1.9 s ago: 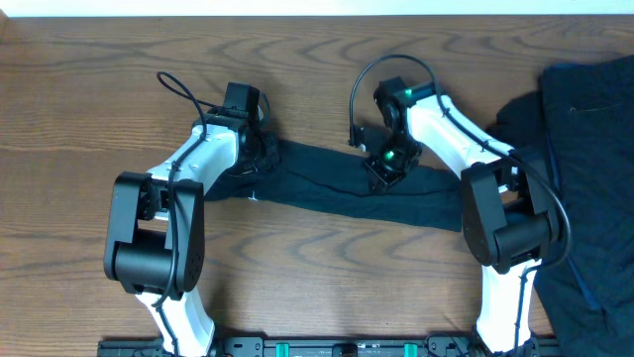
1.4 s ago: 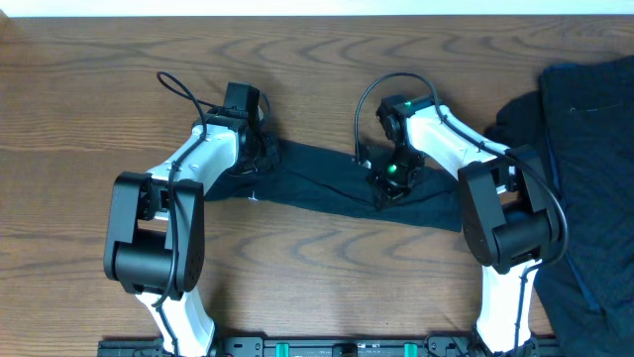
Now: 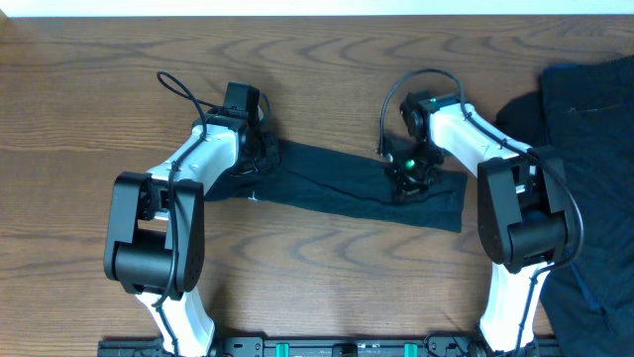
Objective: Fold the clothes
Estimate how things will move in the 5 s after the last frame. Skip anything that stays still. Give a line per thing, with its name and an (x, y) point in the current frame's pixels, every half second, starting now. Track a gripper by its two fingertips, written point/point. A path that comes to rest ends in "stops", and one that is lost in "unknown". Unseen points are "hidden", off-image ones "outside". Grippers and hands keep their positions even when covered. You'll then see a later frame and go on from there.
dark teal garment: (327, 180) (327, 180) (327, 180) (327, 180) (327, 180) (327, 180) (328, 178) (382, 176) (360, 173) (344, 172) (341, 172)
robot's left gripper: (268, 160)/(269, 160) (268, 160)/(269, 160) (268, 161)/(269, 161) (261, 129)/(266, 128) (236, 152)/(261, 147) (235, 154)/(259, 148) (233, 154)/(258, 148) (198, 164)/(227, 153) (195, 165)/(226, 153) stops
robot's right gripper: (398, 206)/(398, 206) (404, 224)/(404, 224) (424, 191)/(430, 191) (444, 180)/(462, 181) (450, 194)/(469, 198) (446, 194)/(461, 198) (452, 188)/(452, 188) (515, 177)/(515, 177) (467, 141)/(467, 141) (394, 141)/(394, 141) (372, 152)/(372, 152)

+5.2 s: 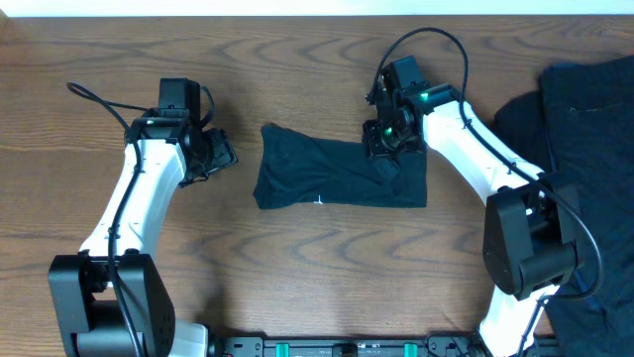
robot's right gripper: (369, 148)/(369, 148) (341, 144)/(358, 142) (355, 156)/(373, 153) (337, 189)/(352, 170) (341, 184)/(353, 165) (338, 194)/(349, 177) (340, 185)/(348, 173) (342, 181)/(345, 177) (340, 187)/(349, 174) (345, 181)/(345, 181) (346, 186)/(346, 186)

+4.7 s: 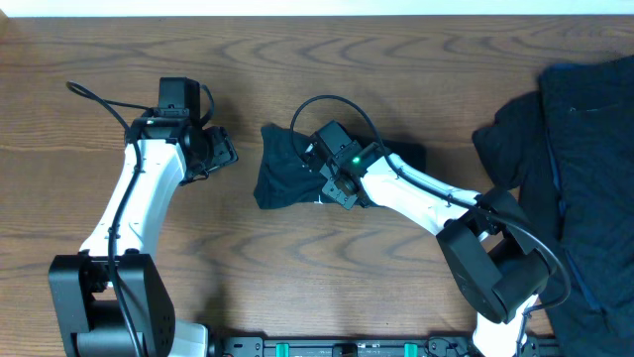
dark teal garment: (340, 171) (340, 174) (340, 175) (340, 175) (340, 175) (340, 175) (340, 175) (340, 175) (340, 175) (340, 175) (368, 170)
robot's right gripper: (345, 181)/(345, 181) (344, 184)/(344, 184) (340, 185)/(341, 183) (333, 190)/(351, 175) (420, 163)/(436, 164) (416, 174)/(432, 178) (413, 167)/(428, 171) (416, 172)/(432, 176) (414, 174)/(430, 178) (414, 178)/(417, 179) (452, 171)/(452, 171)

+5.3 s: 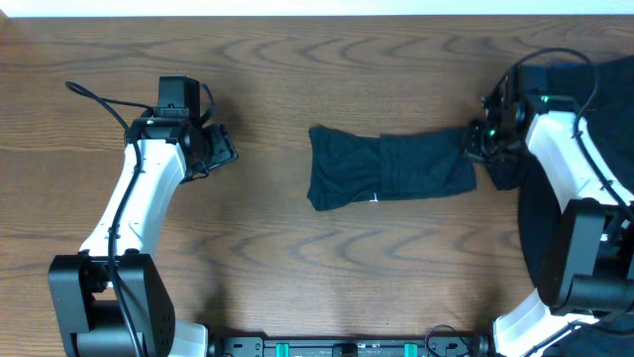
dark teal garment: (388, 167) (369, 163) (359, 165) (353, 166) stops
robot's left gripper: (194, 164)/(226, 151) (194, 164)/(226, 151) (194, 164)/(226, 151) (194, 165)/(226, 152) (194, 165)/(226, 152) (251, 132)/(252, 132) (345, 146)/(346, 146) (375, 167)/(376, 168) (374, 183)/(375, 183) (388, 118)/(390, 119) (358, 129)/(360, 129)
robot's right gripper: (465, 150)/(465, 150) (409, 131)/(409, 131) (368, 138)/(368, 138) (337, 155)/(337, 155) (316, 159)/(333, 156) (361, 128)/(396, 127) (428, 107)/(467, 116) stops

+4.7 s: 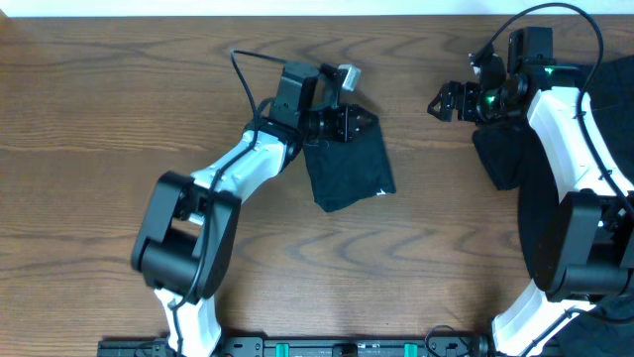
dark teal garment: (350, 168) (350, 168) (350, 168) (350, 168) (354, 173) (362, 183) stops
robot's left gripper: (374, 117)/(376, 117) (351, 134)/(354, 134) (350, 112)/(353, 112) (312, 117)/(322, 117) (308, 157)/(318, 155) (304, 191)/(320, 188) (304, 168)/(330, 175) (312, 168)/(342, 180) (315, 178)/(346, 190) (326, 178)/(354, 191) (330, 184)/(348, 192)

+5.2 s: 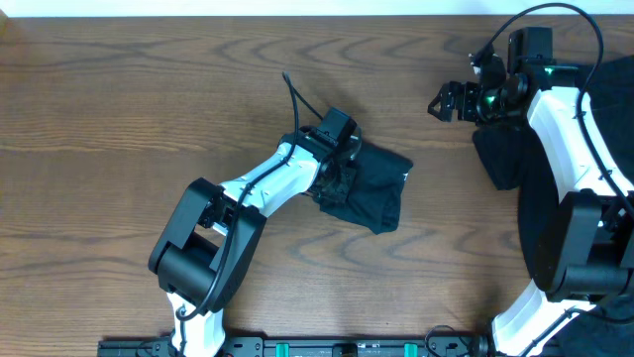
dark teal garment: (364, 184) (330, 170) (296, 155) (262, 141) (231, 127) (200, 114) (181, 106) (179, 107) (177, 108) (176, 110) (174, 112)
robot's left gripper: (336, 187)/(342, 190) (338, 187)/(339, 188) (308, 165)/(310, 166) (249, 142)/(251, 143) (183, 110)/(185, 110) (146, 113)/(148, 114) (205, 95)/(206, 96) (190, 96)/(191, 96) (158, 115)/(160, 116) (119, 117)/(154, 115) (161, 99)/(167, 98)

